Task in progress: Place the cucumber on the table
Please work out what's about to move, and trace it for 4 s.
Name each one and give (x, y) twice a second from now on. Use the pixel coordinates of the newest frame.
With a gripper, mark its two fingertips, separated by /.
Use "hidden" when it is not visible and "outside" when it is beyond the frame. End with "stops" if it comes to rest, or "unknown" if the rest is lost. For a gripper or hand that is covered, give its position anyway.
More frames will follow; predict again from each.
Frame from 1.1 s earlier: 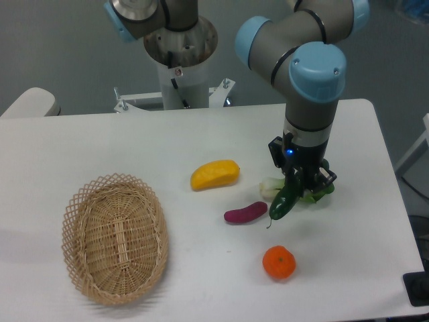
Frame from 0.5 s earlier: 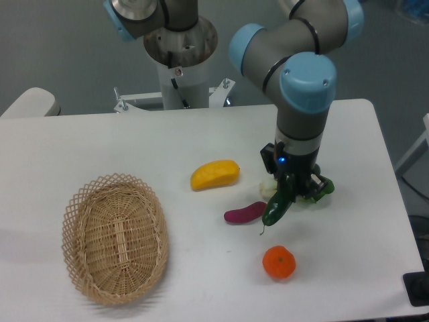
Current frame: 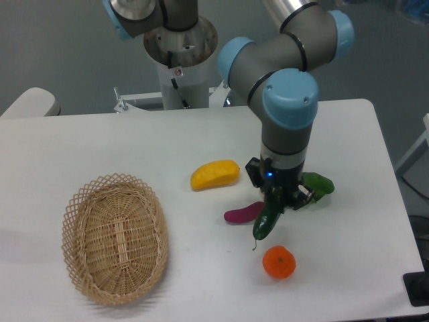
dark green cucumber: (276, 205) (244, 227) (221, 249) (214, 262) stops
gripper: (283, 207)/(274, 202) (247, 227)/(238, 223) (223, 250)/(215, 247) (220, 265)/(212, 261) (217, 264)/(209, 258) (223, 267)/(204, 254) (236, 271)/(204, 251) (279, 246)/(240, 229) (367, 202)/(332, 176)

